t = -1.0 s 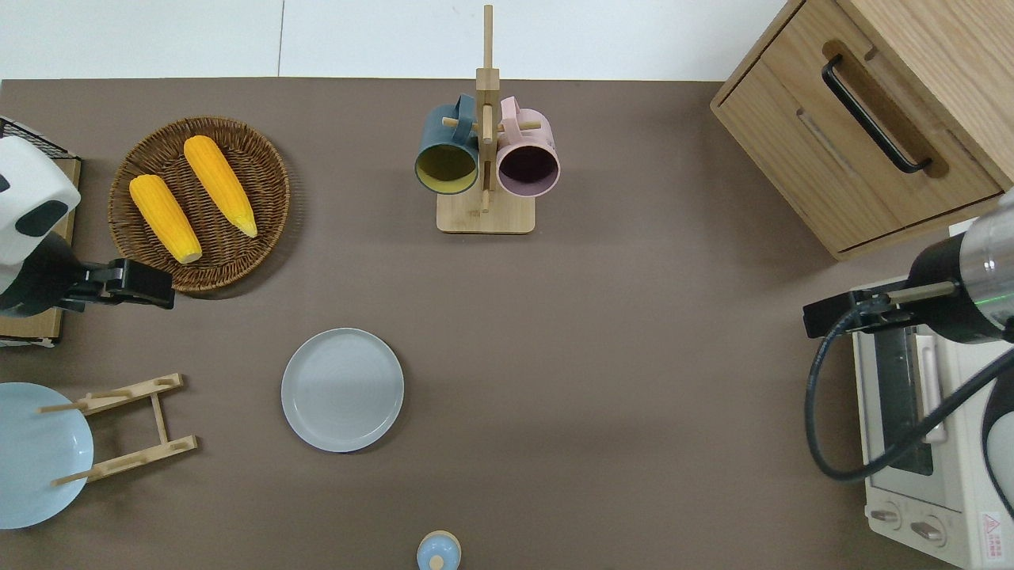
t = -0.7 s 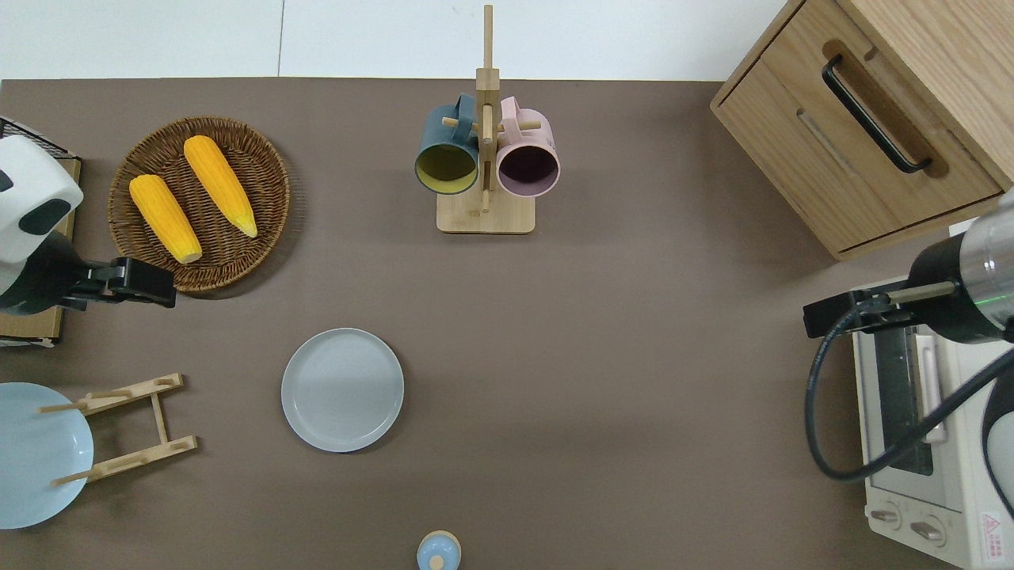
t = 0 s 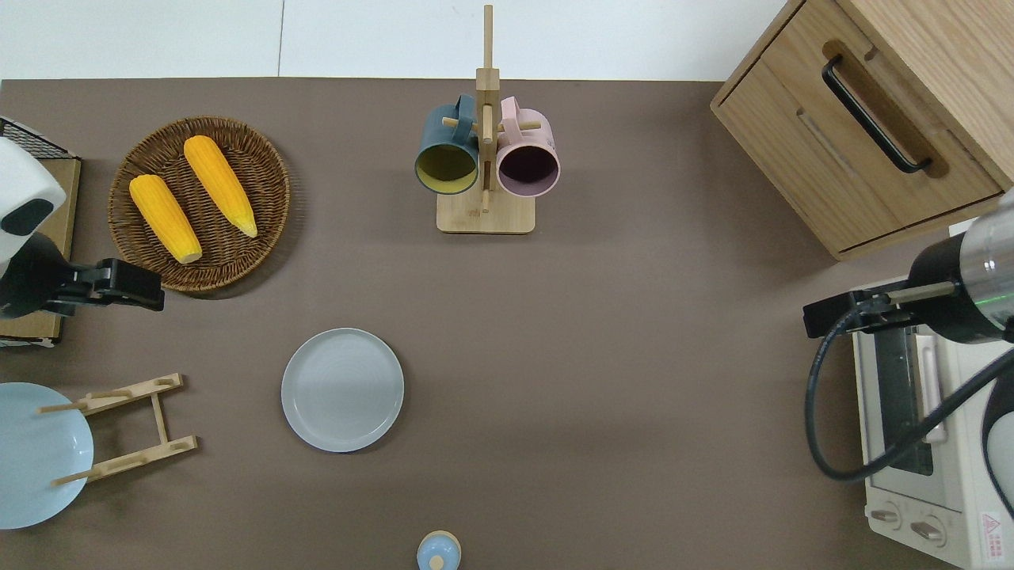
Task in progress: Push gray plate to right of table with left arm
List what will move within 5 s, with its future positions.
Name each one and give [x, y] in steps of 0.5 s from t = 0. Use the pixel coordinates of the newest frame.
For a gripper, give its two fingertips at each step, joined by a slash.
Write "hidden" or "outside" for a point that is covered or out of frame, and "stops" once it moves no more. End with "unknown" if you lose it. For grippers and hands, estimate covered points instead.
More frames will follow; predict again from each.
gray plate: [342, 389] [342, 389] [342, 389] [342, 389] [342, 389] [342, 389] [342, 389] [341, 393] [340, 394] [367, 389] [407, 385]
left gripper: [162, 280]/[162, 304] [177, 307]/[177, 329] [214, 362]/[214, 381] [240, 380]/[240, 396] [262, 391]/[262, 405] [296, 391]/[296, 405] [310, 390]/[310, 404] [308, 388]/[308, 404] [305, 388]/[305, 404] [335, 384]/[335, 400] [378, 382]/[378, 398]

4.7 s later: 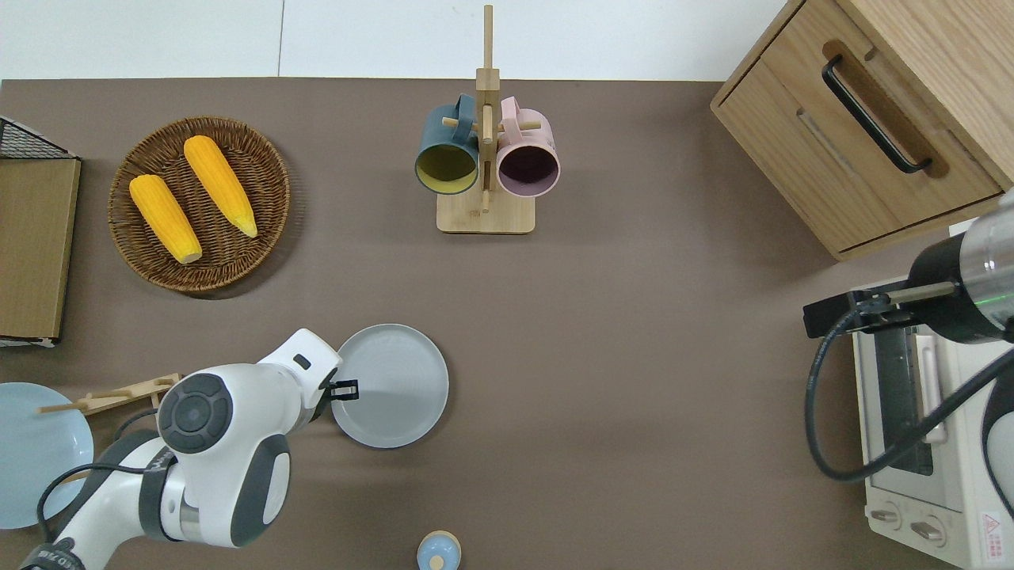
gray plate: [388, 385] [424, 386] [472, 387] [595, 393] [608, 390] [619, 388] stops
left gripper: [358, 382]/[358, 397] [396, 382]/[396, 398] [448, 384]/[448, 400] [581, 391]/[582, 405] [595, 388]/[597, 402] [604, 384]/[606, 398] [543, 370]/[545, 386] [482, 357]/[484, 373] [377, 346]/[378, 364] [231, 339]/[231, 358] [192, 331]/[192, 352]

